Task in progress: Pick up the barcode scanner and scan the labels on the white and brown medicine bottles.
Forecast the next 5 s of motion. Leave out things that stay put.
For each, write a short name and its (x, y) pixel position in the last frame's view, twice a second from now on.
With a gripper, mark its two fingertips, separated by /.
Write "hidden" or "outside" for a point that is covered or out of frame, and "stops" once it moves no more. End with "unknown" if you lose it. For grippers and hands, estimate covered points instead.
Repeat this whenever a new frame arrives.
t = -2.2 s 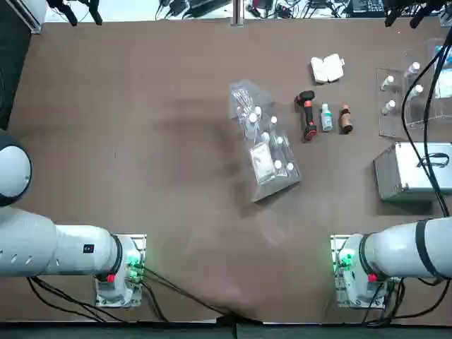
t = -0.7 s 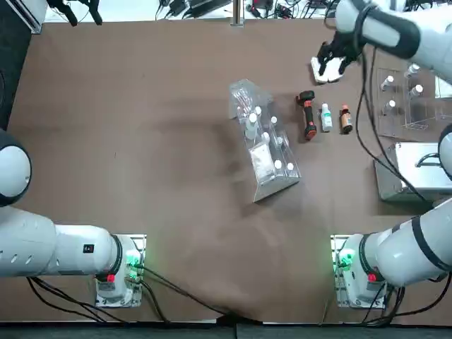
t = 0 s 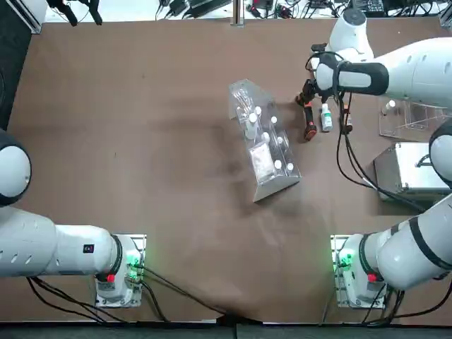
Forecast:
black and red barcode scanner: (307, 114) (307, 114) (307, 114) (307, 114) (307, 111) (310, 103) (319, 100) (333, 105) (339, 113) (341, 119) (345, 120)
right gripper: (304, 102)/(323, 102) (303, 105)/(322, 106) (302, 109)/(320, 109) (302, 114)/(317, 113) (301, 114)/(313, 113) (303, 106)/(315, 105) (312, 104)/(325, 103) (324, 109)/(337, 108) (329, 118)/(343, 117) (331, 124)/(345, 123) (336, 125)/(349, 124)

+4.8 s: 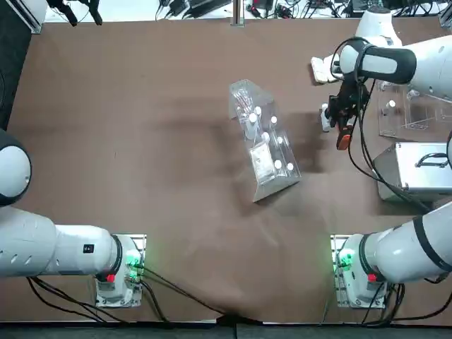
black and red barcode scanner: (342, 121) (352, 118) (361, 118) (353, 113) (342, 110) (329, 109) (316, 108) (310, 109) stops
right gripper: (332, 126)/(346, 125) (343, 123)/(356, 121) (351, 122)/(364, 121) (344, 117)/(358, 115) (333, 114)/(347, 113) (321, 113)/(334, 112) (309, 111)/(321, 111) (303, 112)/(316, 111) (300, 111)/(316, 109) (299, 98)/(316, 96) (310, 73)/(328, 72)

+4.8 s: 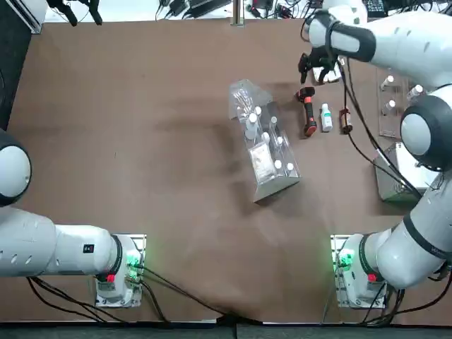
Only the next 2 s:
right gripper: (302, 83)/(320, 82) (326, 53)/(345, 52) (346, 26)/(369, 25) outside (389, 22)/(415, 21)

